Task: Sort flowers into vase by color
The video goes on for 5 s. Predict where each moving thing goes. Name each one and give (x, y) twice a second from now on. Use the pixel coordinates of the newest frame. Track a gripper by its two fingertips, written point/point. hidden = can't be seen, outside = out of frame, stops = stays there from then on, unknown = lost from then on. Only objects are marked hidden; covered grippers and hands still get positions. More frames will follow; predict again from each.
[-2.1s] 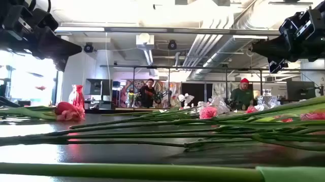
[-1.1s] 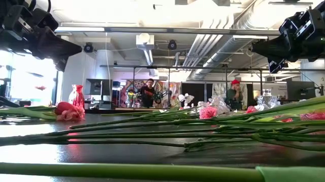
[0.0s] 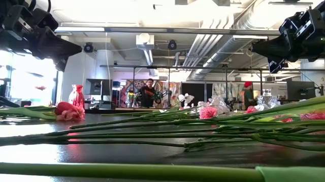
white blossom bunch: (287, 108) (287, 108) (287, 108) (287, 108) (287, 108) (287, 108) (287, 108) (287, 107) (273, 101) (245, 71) (240, 45)
left gripper: (82, 48)/(81, 51) (84, 45)/(84, 48) (87, 42)/(86, 45) (92, 38)/(91, 42) (106, 26)/(105, 35) (118, 30)/(115, 38) (120, 47)/(116, 55) (121, 57)/(117, 65) stops
right gripper: (252, 48)/(252, 51) (251, 45)/(251, 47) (250, 42)/(250, 44) (246, 39)/(246, 41) (230, 34)/(230, 36) (264, 73)/(270, 73) (295, 100)/(314, 98) (304, 111)/(317, 110) (291, 108)/(296, 108) (252, 75)/(255, 76) (240, 48)/(243, 49)

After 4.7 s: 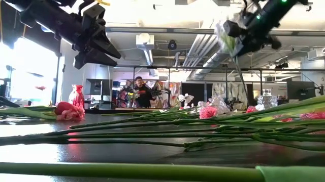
white blossom bunch: (233, 53) (245, 39) (252, 40) (250, 42) (249, 42) (250, 44) (252, 47) (254, 56) (255, 64) stops
left gripper: (121, 57)/(117, 64) (123, 54)/(119, 62) (123, 54)/(119, 62) (123, 54)/(118, 62) (123, 55)/(118, 63) (123, 55)/(117, 63) (122, 56)/(117, 63) (122, 56)/(117, 63) (122, 52)/(117, 60) (117, 48)/(113, 55) (114, 50)/(110, 58)
right gripper: (233, 55)/(236, 56) (245, 43)/(247, 44) (254, 47)/(256, 47) (253, 50)/(256, 50) (252, 51)/(254, 51) (252, 51)/(254, 51) (252, 52)/(255, 53) (255, 61)/(258, 61) (256, 70)/(261, 70) (256, 62)/(264, 65) (225, 19)/(233, 30)

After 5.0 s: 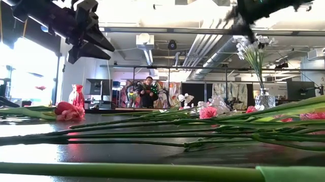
white blossom bunch: (172, 110) (172, 110) (172, 110) (172, 110) (172, 111) (172, 111) (172, 112) (173, 108) (174, 103) (175, 99) (168, 107)
left gripper: (114, 50)/(110, 58) (115, 47)/(111, 56) (96, 62)/(91, 70) (67, 87)/(61, 95) (77, 102)/(70, 108) (110, 110)/(104, 114) (144, 117)/(137, 120) (145, 98)/(140, 101) (147, 80)/(144, 82) (148, 61)/(147, 63) (150, 88)/(146, 90)
right gripper: (225, 19)/(233, 30) outside (174, 22)/(178, 32) (182, 44)/(187, 53) (193, 63)/(199, 71) (202, 70)/(209, 78) (211, 77)/(218, 84) (205, 58)/(211, 66) (199, 38)/(203, 48) (192, 19)/(196, 30) (198, 36)/(202, 46)

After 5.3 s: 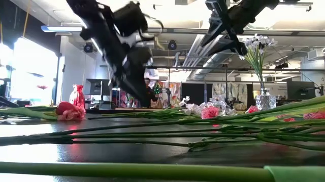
white blossom bunch: (164, 112) (164, 112) (165, 92) (171, 36) (177, 7) (189, 11) (216, 23) (249, 29) (265, 34) (268, 40) (267, 44)
left gripper: (150, 105)/(146, 107) (144, 119)/(140, 120) (146, 94)/(144, 96) (163, 40)/(162, 43) (173, 15)/(171, 18) (177, 26)/(175, 31) (178, 37)/(174, 45) (177, 40)/(173, 49) (177, 40)/(173, 49) (176, 43)/(172, 51) (174, 49)/(169, 56)
right gripper: (202, 47)/(207, 56) (202, 48)/(207, 57) (190, 19)/(194, 30) (190, 18)/(192, 28) (185, 3)/(183, 8) (183, 17)/(184, 21) (211, 38)/(213, 40) (247, 40)/(249, 41) (262, 40)/(265, 41) (267, 46)/(269, 47) (264, 51)/(268, 51)

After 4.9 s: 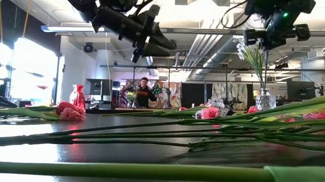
white blossom bunch: (267, 42) (267, 54) (267, 61) stops
left gripper: (174, 48)/(170, 55) (169, 57)/(164, 63) (164, 69)/(159, 73) (161, 85)/(156, 88) (170, 103)/(167, 105) (162, 111)/(159, 112) (162, 112)/(160, 113) (162, 111)/(158, 112) (156, 115)/(154, 115) (153, 111)/(151, 111) (151, 107)/(148, 106)
right gripper: (265, 49)/(268, 50) (264, 62)/(267, 62) (259, 59)/(265, 59) (250, 37)/(260, 39) (242, 20)/(252, 24) (238, 18)/(248, 22) (234, 20)/(243, 25) (231, 17)/(240, 23) (231, 15)/(239, 21) stops

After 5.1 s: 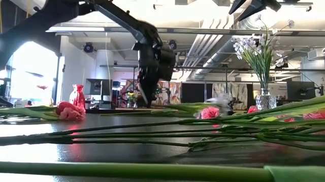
white flower with leafy stem: (188, 107) (193, 111) (193, 111) (205, 73) (216, 35) (215, 9) (211, 1) (210, 1) (208, 1) hidden (255, 6)
left gripper: (150, 106)/(147, 105) (162, 104)/(160, 105) (166, 120)/(164, 120) (183, 84)/(181, 85) (200, 48)/(199, 51) (211, 14)/(210, 17) (212, 0)/(210, 2) (209, 0)/(208, 1) (209, 1)/(207, 4) (210, 4)/(208, 12) (198, 24)/(197, 32)
right gripper: (229, 14)/(238, 21) (229, 13)/(238, 21) (233, 1)/(240, 11) (231, 5)/(238, 17) (229, 8)/(237, 23) (223, 4)/(229, 14) (219, 0)/(222, 3) (218, 0)/(221, 0) (217, 0)/(219, 0) outside (251, 16)/(253, 19)

